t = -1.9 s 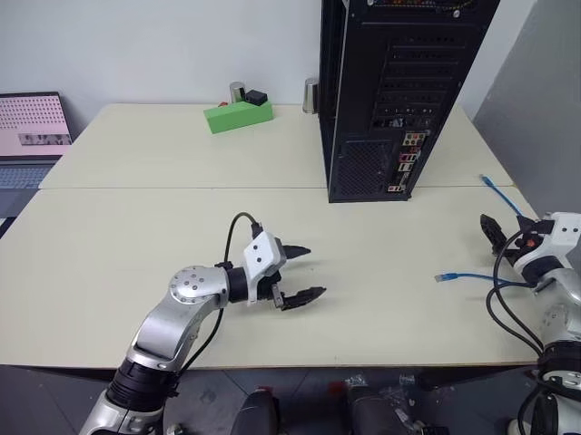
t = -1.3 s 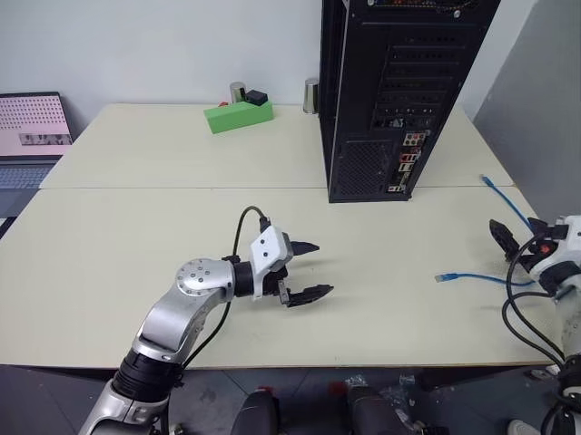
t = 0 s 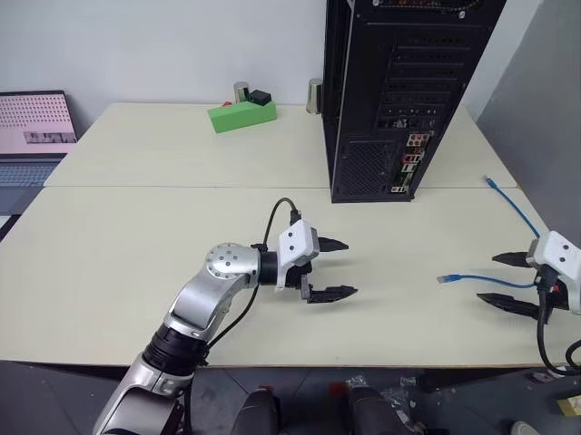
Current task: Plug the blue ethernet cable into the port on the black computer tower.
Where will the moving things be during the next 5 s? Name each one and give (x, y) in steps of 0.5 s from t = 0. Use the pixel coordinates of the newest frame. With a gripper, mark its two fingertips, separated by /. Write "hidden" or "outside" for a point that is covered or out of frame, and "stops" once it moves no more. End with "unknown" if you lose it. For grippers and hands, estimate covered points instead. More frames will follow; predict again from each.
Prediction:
blue ethernet cable: (510, 247) (510, 247) (510, 247) (493, 250) (449, 255) (446, 255) (443, 256) (432, 259) (415, 273) stops
left gripper: (350, 247)/(359, 290) (362, 264)/(365, 312) (360, 267)/(361, 314) (350, 258)/(355, 301) (350, 242)/(360, 280) (356, 252)/(362, 273) (361, 259)/(364, 267) (353, 267)/(355, 275) (333, 274)/(328, 285) (334, 271)/(329, 283) (336, 268)/(330, 281)
right gripper: (476, 295)/(491, 258) (467, 294)/(476, 261) (467, 285)/(470, 268) (448, 275)/(449, 269) (389, 265)/(390, 261) (385, 265)/(386, 262) (381, 266)/(383, 262) (396, 269)/(397, 247) (352, 278)/(358, 256) (346, 278)/(351, 261) (340, 278)/(344, 267)

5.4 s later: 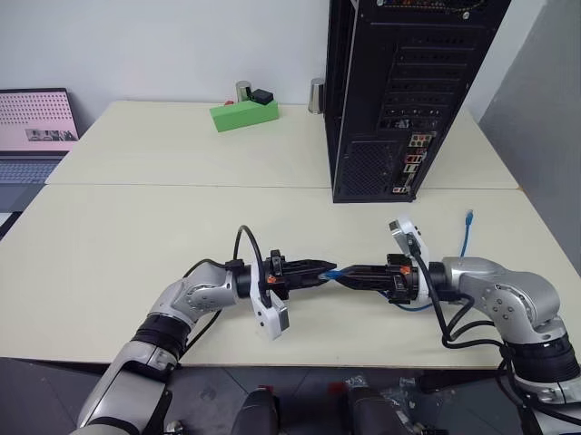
blue ethernet cable: (413, 275) (418, 274) (446, 260) (458, 240) (460, 231) (460, 230) (461, 230) (461, 230) (461, 228) stops
left gripper: (337, 266)/(330, 279) (327, 253)/(327, 278) (335, 211)/(352, 243) (342, 180)/(368, 206) (342, 168)/(371, 191) (340, 168)/(370, 190) (341, 169)/(371, 191) stops
right gripper: (335, 278)/(339, 271) (346, 264)/(349, 258) (396, 223)/(400, 218) (416, 188)/(420, 184) (415, 171)/(420, 167) (413, 168)/(418, 164) (414, 168)/(418, 165) (415, 167)/(419, 164) (413, 166)/(418, 163) (412, 165)/(416, 161) (409, 163)/(414, 159)

